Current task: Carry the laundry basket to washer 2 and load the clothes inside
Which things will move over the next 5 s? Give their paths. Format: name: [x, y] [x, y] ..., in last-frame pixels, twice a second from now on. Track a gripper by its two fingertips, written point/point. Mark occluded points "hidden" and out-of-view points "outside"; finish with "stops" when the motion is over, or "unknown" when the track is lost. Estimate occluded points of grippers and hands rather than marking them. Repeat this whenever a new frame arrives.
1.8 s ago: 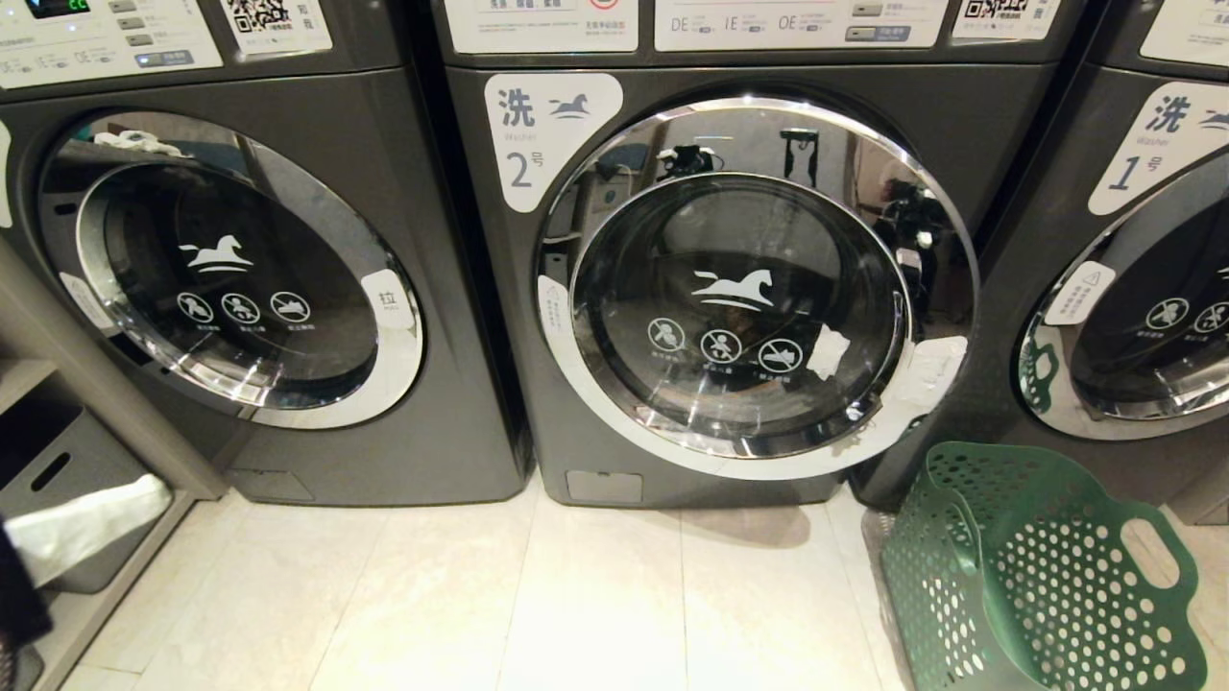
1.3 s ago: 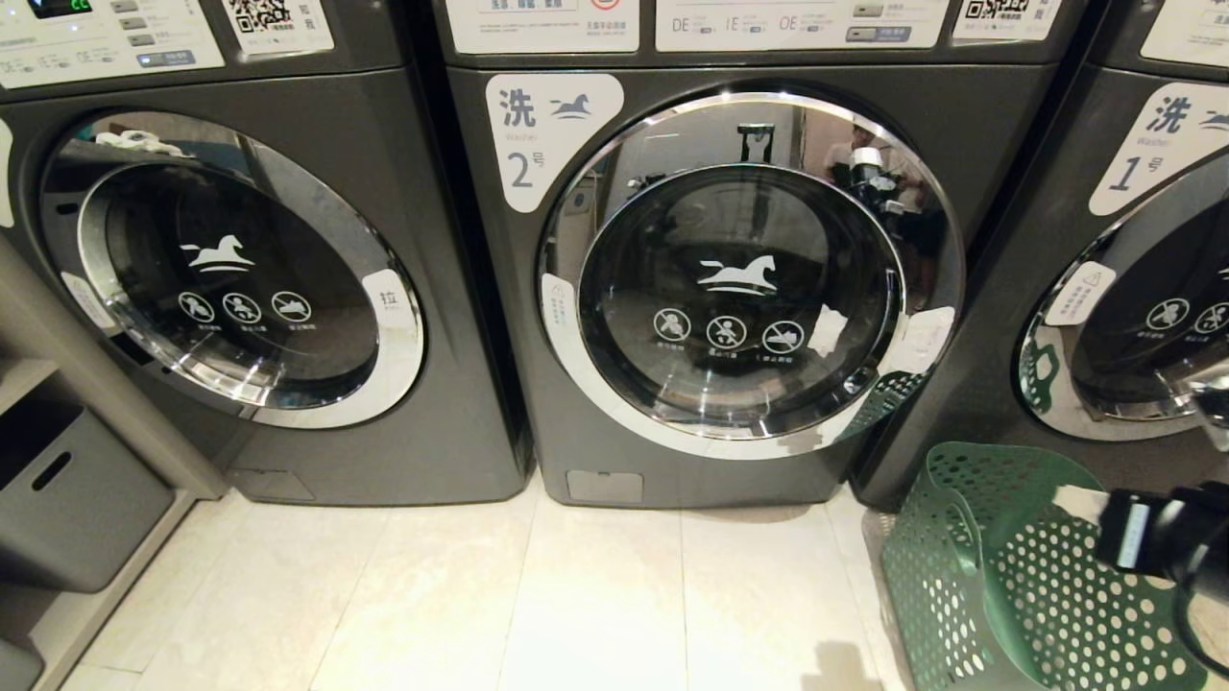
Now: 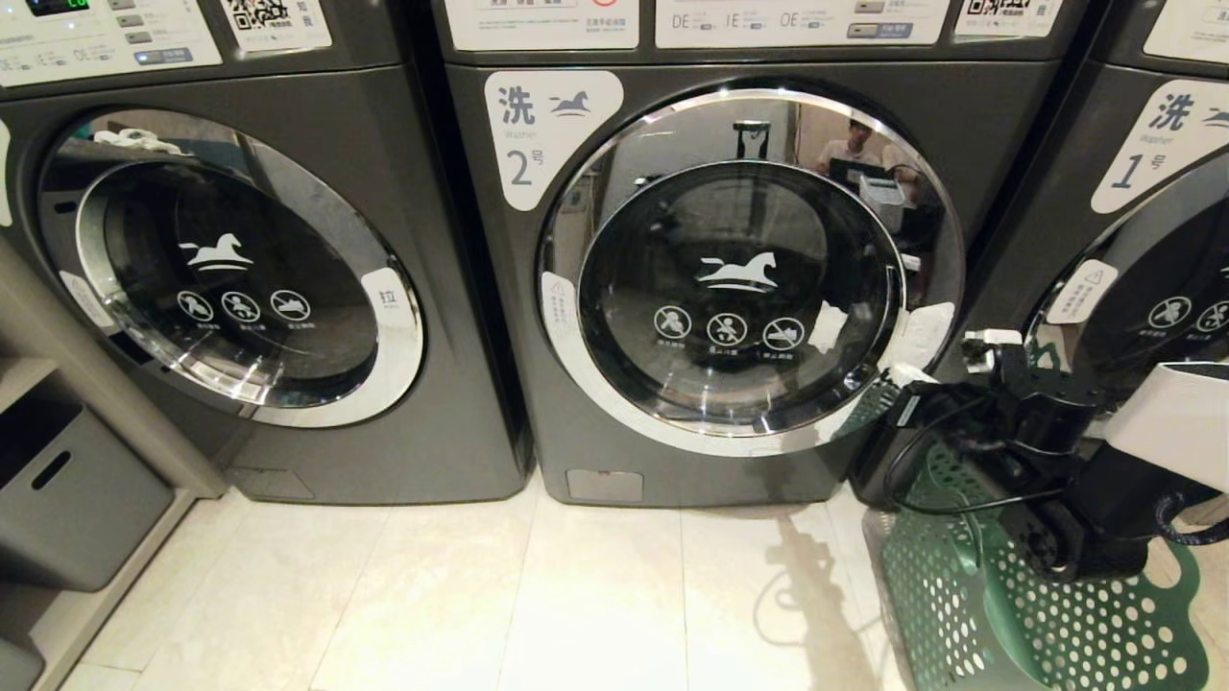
round chrome-rimmed washer door: [751, 273] [750, 271] [745, 263] [738, 259] [735, 259] stops
robot's right gripper: [900, 367]/[902, 367] [905, 345]/[907, 345] [916, 310]/[919, 310] [923, 278]/[926, 278] [917, 283]/[920, 284] [913, 286]/[916, 287] [893, 298]/[896, 298] [881, 295]/[883, 295] [886, 305]/[888, 305] [998, 307]/[1001, 307] [1219, 542]/[1224, 542]

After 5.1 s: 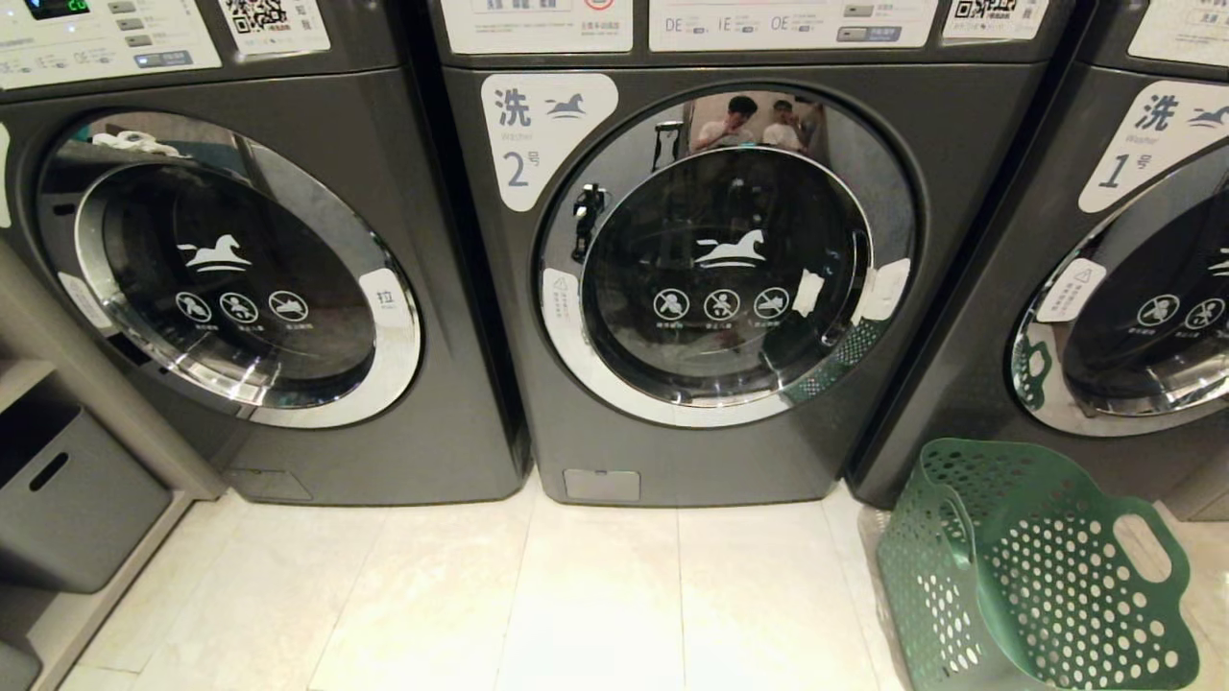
round chrome-rimmed washer door: [726, 259] [726, 259] [726, 259] [726, 259] [728, 256] [730, 250] [736, 275] [742, 288] [747, 299] [742, 335] [737, 370]

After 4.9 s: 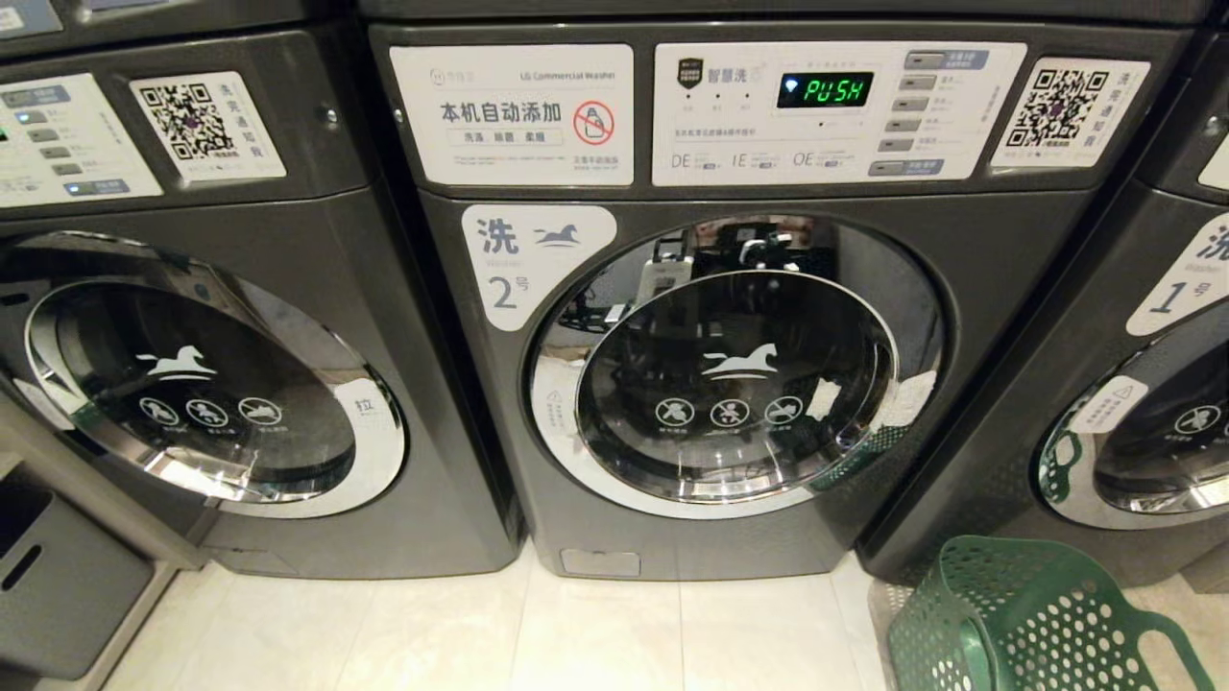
round chrome-rimmed washer door: [737, 367] [732, 394] [726, 421] [724, 432] stops
robot's right gripper: outside outside outside outside [1090, 465]/[1093, 463] [954, 353]/[957, 351] [900, 296]/[903, 294] [884, 285]/[887, 283] [872, 290]/[875, 288] [877, 270]/[880, 268] [884, 260]/[887, 258]

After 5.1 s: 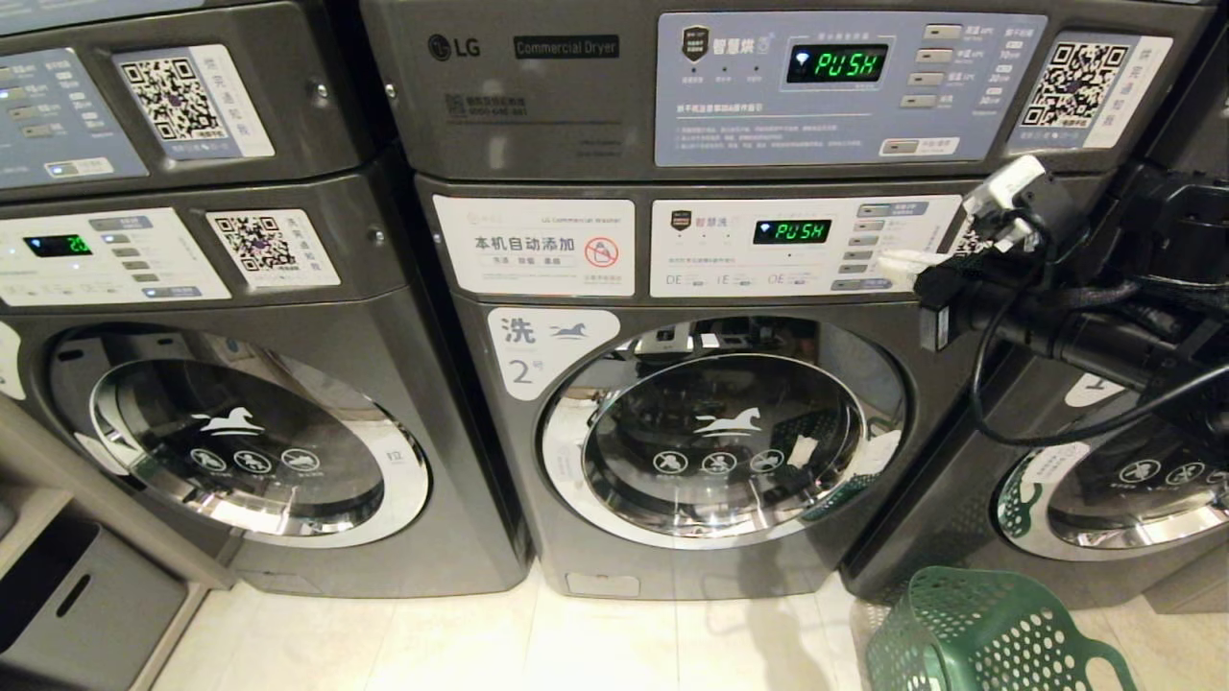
robot's right gripper: [883, 259]/[886, 257] [868, 255]/[871, 253] [856, 259]/[858, 257] [855, 274]/[858, 271] [855, 295]/[857, 293] [850, 292]/[853, 290] [846, 287]/[849, 285] [842, 284]/[845, 282] [848, 282]/[850, 280] [858, 289]/[860, 287] [861, 306]/[864, 304]

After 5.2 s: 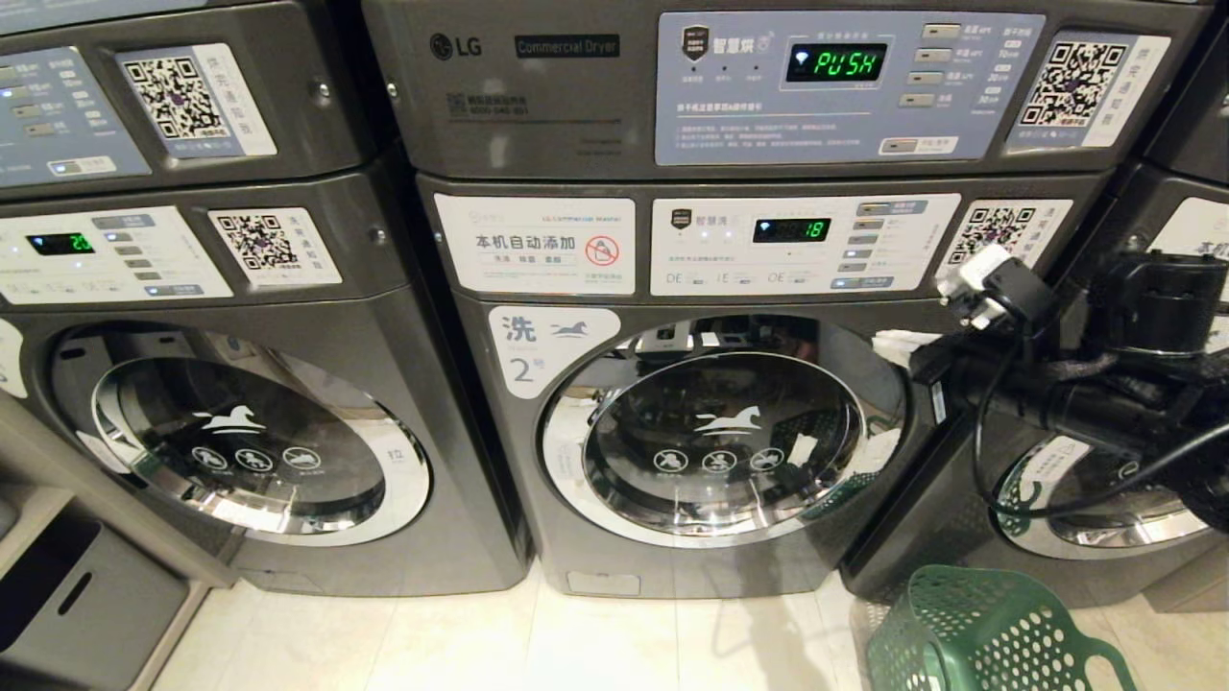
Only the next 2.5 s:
robot's right gripper: [882, 338]/[885, 336] [1089, 434]/[1093, 432] outside outside outside outside

